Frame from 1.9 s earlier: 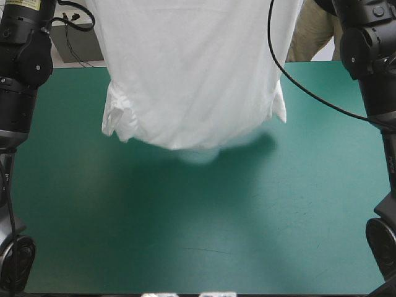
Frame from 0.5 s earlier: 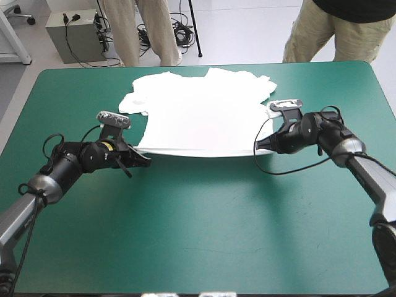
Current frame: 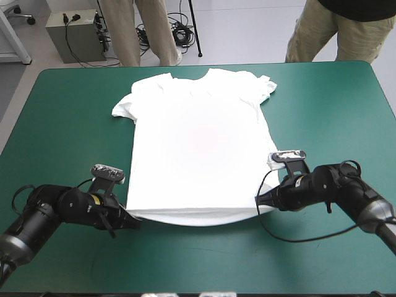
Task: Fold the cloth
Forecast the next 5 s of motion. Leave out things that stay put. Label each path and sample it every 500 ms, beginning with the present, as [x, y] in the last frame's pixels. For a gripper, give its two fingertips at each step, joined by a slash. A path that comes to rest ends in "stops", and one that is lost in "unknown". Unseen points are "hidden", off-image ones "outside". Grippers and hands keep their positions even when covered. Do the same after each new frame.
white t-shirt: [200, 147] [198, 167] [197, 180] [197, 182] [197, 182] [197, 182] [197, 182] [197, 182] [197, 182] [197, 182] [198, 171]
left gripper: [126, 210]/[128, 212] [121, 242]/[123, 245] [117, 244]/[120, 251] [116, 200]/[120, 215] [122, 184]/[124, 196] [128, 167]/[129, 178] [132, 157]/[131, 167] [132, 157]/[131, 167] [132, 157]/[131, 167] [132, 160]/[132, 167] [130, 147]/[131, 150]
right gripper: [275, 203]/[273, 206] [272, 233]/[271, 236] [270, 227]/[271, 237] [269, 168]/[274, 190] [270, 156]/[274, 179] [271, 145]/[275, 168] [272, 126]/[276, 148] [265, 121]/[267, 137] [261, 132]/[262, 145] [261, 137]/[263, 146] [266, 127]/[267, 130]

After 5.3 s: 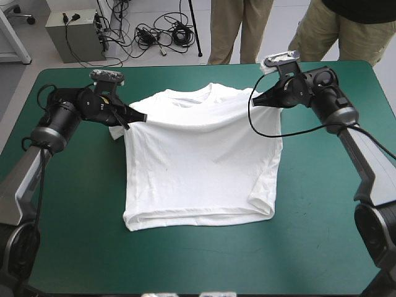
white t-shirt: [200, 155] [197, 126] [199, 102] [192, 91] [196, 116] [200, 142] [200, 176] [199, 183] stops
left gripper: [127, 121]/[128, 124] [104, 77]/[104, 81] [85, 58]/[85, 63] [98, 28]/[98, 32] [111, 97]/[112, 100] [124, 166]/[126, 169] [119, 216]/[121, 219] [124, 206]/[123, 221] [114, 184]/[111, 205] [109, 169]/[109, 187] [105, 174]/[108, 186]
right gripper: [273, 102]/[275, 105] [293, 65]/[295, 69] [312, 46]/[313, 51] [289, 30]/[290, 34] [283, 95]/[284, 99] [277, 160]/[278, 163] [276, 215]/[278, 219] [269, 187]/[274, 206] [272, 158]/[278, 181] [274, 153]/[280, 178] [274, 153]/[280, 178]

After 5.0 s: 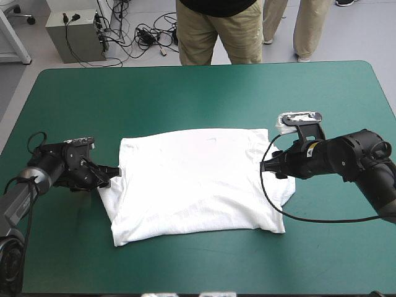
left gripper: [105, 174]/[108, 186] [102, 169]/[103, 176] [114, 170]/[115, 173] [150, 178]/[150, 181] [149, 170]/[148, 178] [137, 158]/[135, 170] [126, 145]/[123, 163] stops
right gripper: [274, 153]/[280, 178] [274, 153]/[281, 178] [275, 154]/[281, 178] [276, 154]/[281, 179] [278, 154]/[283, 177] [280, 154]/[284, 174] [282, 154]/[286, 171] [279, 160]/[282, 170] [275, 165]/[277, 169] [248, 171]/[249, 175] [223, 175]/[225, 180]

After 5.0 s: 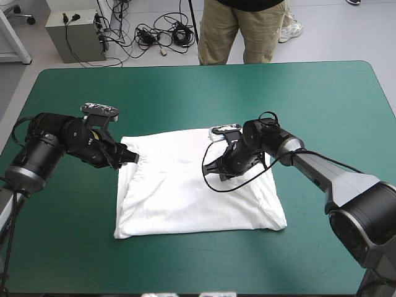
white t-shirt: [198, 182] [198, 182] [198, 182] [198, 182] [198, 182] [198, 182] [198, 182] [198, 182] [198, 172] [197, 154] [196, 148]
left gripper: [126, 145]/[123, 163] [125, 164]/[124, 183] [124, 183]/[124, 203] [123, 202]/[124, 222] [123, 218]/[125, 237] [119, 225]/[119, 238] [119, 225]/[119, 238] [120, 224]/[120, 232] [120, 201]/[121, 205] [123, 156]/[124, 159] [133, 134]/[135, 137]
right gripper: [222, 176]/[223, 180] [239, 166]/[242, 177] [256, 157]/[260, 173] [272, 147]/[278, 170] [272, 147]/[278, 170] [275, 161]/[281, 184] [268, 194]/[272, 214] [268, 211]/[271, 222] [270, 195]/[272, 199] [268, 148]/[270, 152] [263, 128]/[264, 131]

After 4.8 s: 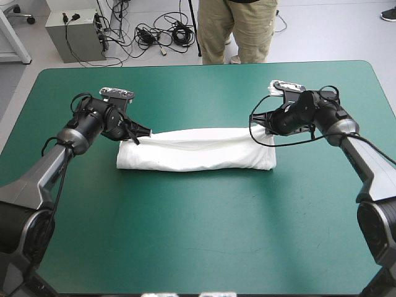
white t-shirt: [197, 149] [196, 147] [195, 146] [195, 145] [195, 145] [195, 145] [195, 145] [196, 144] [193, 141] [189, 137] [184, 134]
left gripper: [129, 136]/[131, 139] [136, 124]/[137, 130] [139, 102]/[135, 115] [167, 115]/[162, 127] [190, 140]/[187, 146] [191, 151]/[189, 154] [191, 151]/[189, 154] [191, 151]/[189, 154] [182, 148]/[180, 151] [166, 143]/[164, 146] [151, 137]/[148, 142]
right gripper: [267, 130]/[268, 133] [258, 125]/[263, 129] [256, 125]/[271, 128] [264, 125]/[278, 125] [268, 126]/[285, 128] [263, 133]/[283, 136] [255, 144]/[275, 145] [251, 140]/[261, 140] [242, 129]/[246, 130] [229, 120]/[234, 121] [216, 111]/[221, 111]

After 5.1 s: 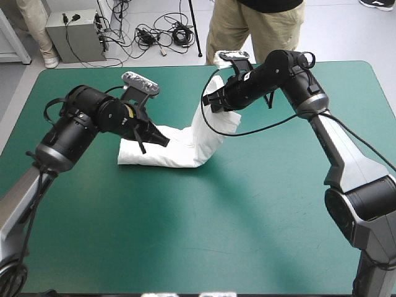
white t-shirt: [183, 134] [168, 139] [159, 146] [157, 147] [157, 147] [157, 147] [157, 147] [160, 149] [201, 146] [300, 156] [341, 169]
left gripper: [148, 137]/[146, 141] [107, 165]/[104, 172] [97, 185]/[95, 192] [99, 190]/[97, 197] [99, 190]/[97, 197] [99, 190]/[97, 197] [100, 190]/[98, 197] [100, 190]/[98, 197] [100, 190]/[98, 197] [101, 187]/[99, 194] [101, 184]/[100, 191]
right gripper: [214, 110]/[220, 110] [173, 125]/[179, 126] [143, 143]/[151, 144] [153, 139]/[163, 138] [163, 125]/[175, 129] [177, 127]/[187, 135] [187, 134]/[195, 143] [186, 150]/[188, 153] [227, 145]/[229, 147] [326, 165]/[328, 168] [368, 182]/[370, 185]

